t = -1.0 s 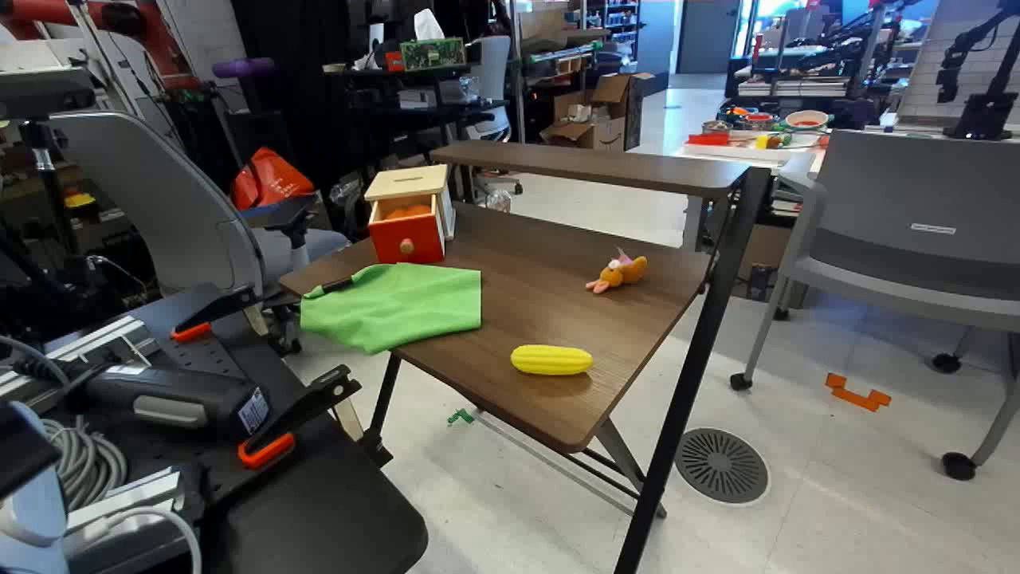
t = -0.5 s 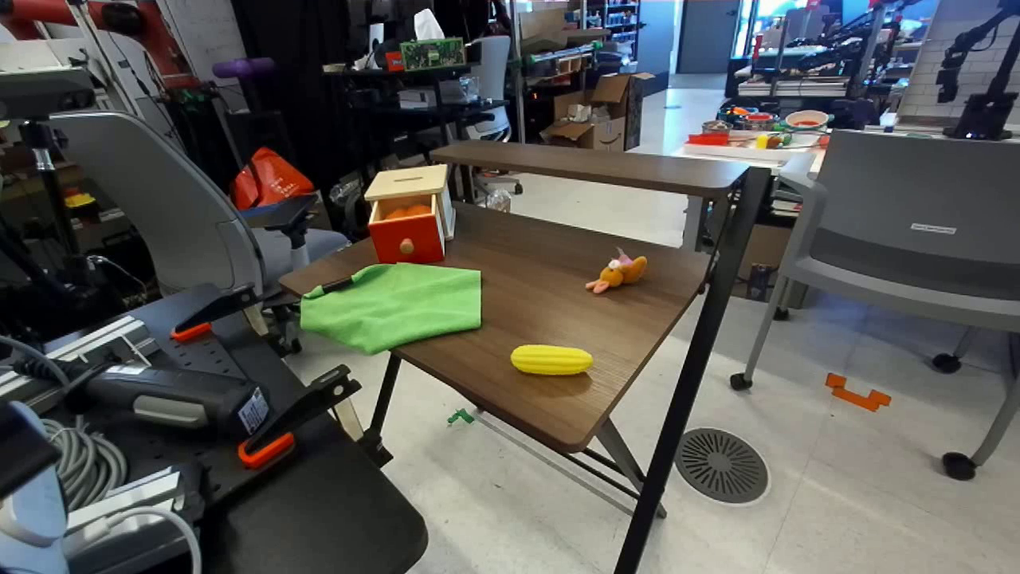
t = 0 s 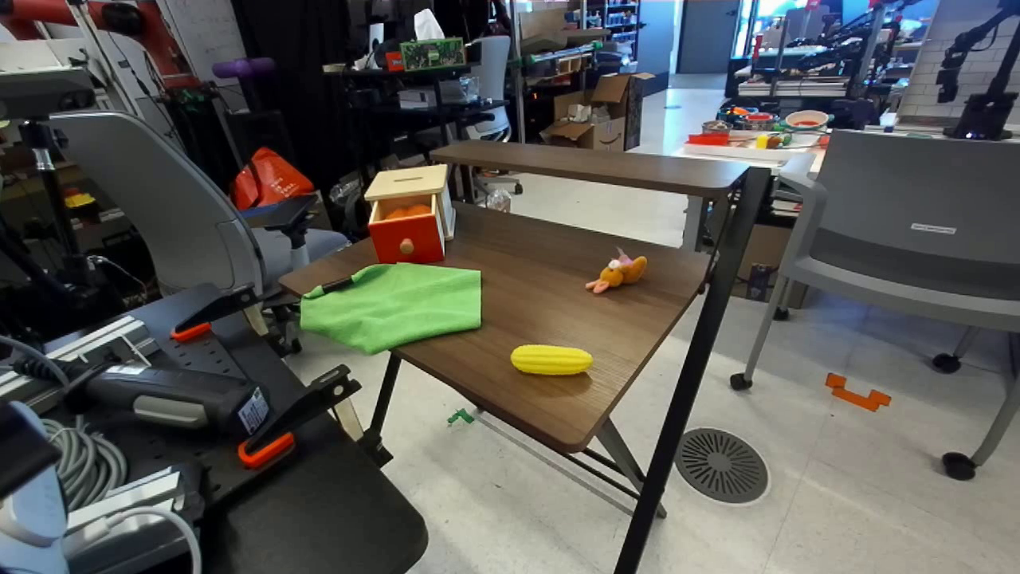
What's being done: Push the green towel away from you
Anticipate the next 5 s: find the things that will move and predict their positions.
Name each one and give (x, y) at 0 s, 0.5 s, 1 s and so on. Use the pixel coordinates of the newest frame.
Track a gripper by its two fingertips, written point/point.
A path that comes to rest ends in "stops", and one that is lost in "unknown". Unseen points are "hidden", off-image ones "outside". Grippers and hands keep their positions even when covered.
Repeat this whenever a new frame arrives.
green towel: (395, 305) (395, 305) (395, 305) (396, 304) (408, 302) (427, 300) (473, 299) (512, 296) (522, 284) (533, 273) (540, 265)
gripper: outside (132, 23)/(145, 5) (270, 161)/(267, 134) (326, 246)/(323, 215) (364, 315)/(362, 283) (399, 325)/(399, 293) (442, 330)/(446, 297) (479, 322)/(485, 290) (495, 302)/(504, 274) (504, 286)/(514, 258) (506, 274)/(514, 246)

